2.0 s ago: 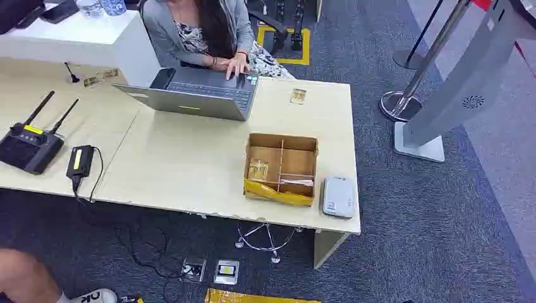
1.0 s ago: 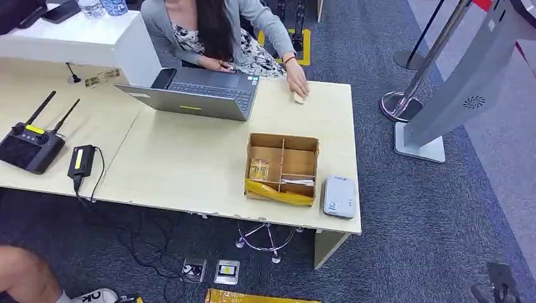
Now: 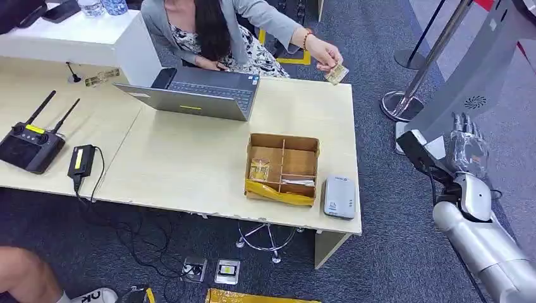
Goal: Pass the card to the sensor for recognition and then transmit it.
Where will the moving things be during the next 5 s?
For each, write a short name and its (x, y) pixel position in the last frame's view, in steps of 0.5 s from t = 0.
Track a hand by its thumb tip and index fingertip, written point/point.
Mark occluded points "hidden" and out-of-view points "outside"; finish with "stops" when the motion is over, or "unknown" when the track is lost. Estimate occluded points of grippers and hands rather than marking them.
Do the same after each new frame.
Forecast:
beige patterned card: (337, 74) (357, 110) (369, 136) (374, 143) (379, 141) (382, 141) (384, 143) (384, 143) (378, 141) (373, 146) (367, 153)
five-fingered robot hand: (430, 154)/(456, 114) (402, 152)/(421, 102) (385, 158)/(398, 101) (380, 160)/(387, 113) (379, 157)/(381, 129) (379, 156)/(379, 137) (380, 156)/(380, 139) (382, 158)/(383, 139) (380, 166)/(386, 128) (378, 168)/(394, 118) (378, 168)/(395, 119)
human hand on the right: (333, 66)/(341, 64) (351, 102)/(361, 102) (360, 127)/(369, 127) (367, 134)/(374, 132) (375, 133)/(384, 129) (378, 134)/(388, 129) (379, 136)/(389, 132) (380, 137)/(390, 133) (377, 135)/(385, 131) (365, 133)/(374, 137) (358, 142)/(365, 144)

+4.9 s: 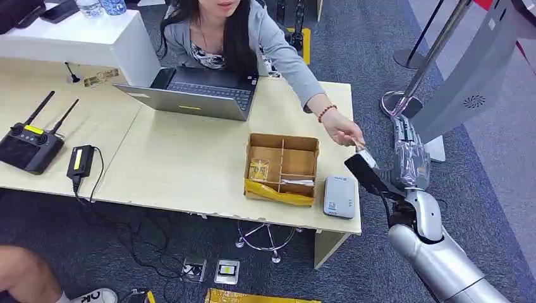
beige patterned card: (365, 153) (376, 152) (376, 147) (374, 151) (369, 167) (357, 181) (348, 188) (347, 189) (350, 187) (342, 165) (329, 139)
pale green drink cup: hidden hidden hidden hidden hidden hidden hidden hidden hidden (301, 25) (269, 9)
five-fingered robot hand: (378, 168)/(394, 118) (379, 167)/(396, 124) (379, 151)/(386, 141) (378, 155)/(381, 146) (371, 172)/(368, 162) (360, 186)/(356, 176) (351, 193)/(346, 184) (350, 195)/(345, 186) (352, 193)/(347, 184) (344, 171)/(339, 162) (332, 145)/(327, 136)
human hand on the right: (357, 141)/(364, 144) (361, 145)/(368, 145) (363, 146)/(370, 146) (312, 74)/(322, 77) outside outside outside outside outside (294, 9)/(311, 10) outside
human hand on the left: outside outside outside outside (219, 66)/(226, 72) (227, 66)/(234, 72) (254, 68)/(260, 73) (275, 70)/(281, 76) (274, 71)/(279, 76) (258, 68)/(264, 73) (250, 51)/(255, 58)

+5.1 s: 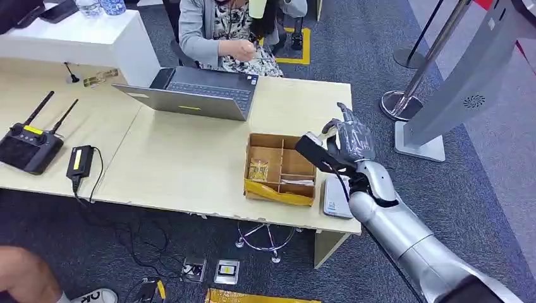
beige patterned card: (326, 134) (308, 131) (302, 132) (292, 123) (291, 105) stops
pale green drink cup: (258, 3) (285, 10) (295, 18) (293, 14) (313, 47) hidden hidden hidden hidden hidden hidden
five-fingered robot hand: (330, 140)/(324, 131) (312, 137)/(305, 127) (307, 137)/(300, 127) (291, 145)/(300, 104) (291, 144)/(302, 100) (321, 165)/(335, 117) (321, 194)/(334, 136) (311, 201)/(321, 147) (304, 207)/(312, 155) (299, 208)/(306, 158) (296, 208)/(303, 160)
human hand on the right: outside (282, 3)/(300, 3) (286, 4)/(306, 6) (285, 3)/(302, 3) (309, 35)/(326, 42) outside outside outside outside (281, 75)/(287, 78) (277, 74)/(285, 78)
human hand on the left: (250, 46)/(254, 54) (291, 107)/(275, 121) (298, 126)/(285, 136) (291, 118)/(279, 136) (285, 99)/(294, 104) (334, 78)/(344, 83) (337, 76)/(345, 81) (338, 77)/(346, 82) (312, 67)/(320, 73) (246, 42)/(252, 48) (219, 64)/(224, 71)

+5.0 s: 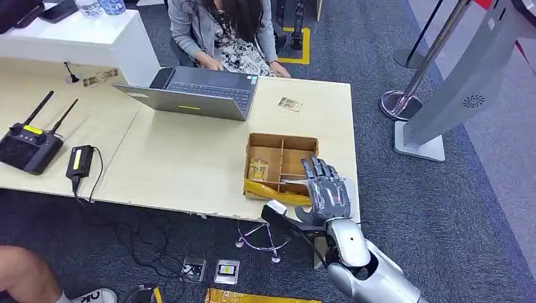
gold patterned card: (297, 181) (297, 181) (297, 181) (297, 181) (297, 181) (296, 180) (298, 167) (300, 155) (301, 142) (295, 129) (296, 118)
five-fingered robot hand: (296, 208)/(303, 160) (287, 203)/(291, 155) (282, 203)/(285, 155) (281, 203)/(283, 157) (285, 202)/(286, 157) (289, 186)/(288, 175) (295, 172)/(293, 161) (300, 159)/(298, 147) (304, 146)/(300, 134) (298, 132)/(294, 121) (306, 129)/(306, 111)
human hand on the right: (277, 74)/(285, 78) (267, 69)/(272, 75) (244, 63)/(240, 69) (244, 64)/(242, 70) (244, 64)/(242, 70) (244, 64)/(242, 70) (245, 64)/(243, 70) (246, 64)/(243, 70) (250, 69)/(250, 75) (270, 96)/(279, 100) (283, 103)/(297, 106)
human hand on the left: (219, 64)/(224, 71) (226, 65)/(233, 71) (231, 65)/(238, 71) (238, 65)/(246, 72) (237, 65)/(245, 72) (237, 65)/(245, 72) (237, 66)/(245, 72) (236, 66)/(244, 72) (236, 66)/(244, 72) outside outside

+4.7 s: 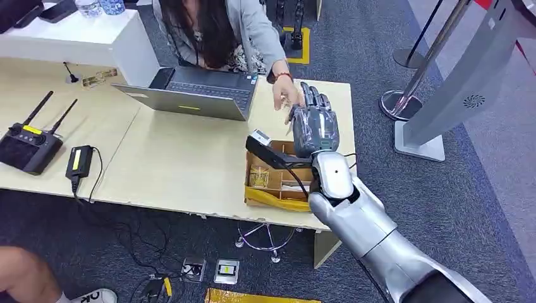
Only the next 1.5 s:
gold patterned card: (293, 124) (298, 115) (303, 106) (307, 99)
five-fingered robot hand: (296, 127)/(291, 116) (313, 131)/(315, 107) (331, 134)/(339, 98) (345, 136)/(358, 91)
human hand on the right: (278, 107)/(291, 110) (286, 100)/(301, 102) (293, 92)/(310, 94) (299, 86)/(317, 88)

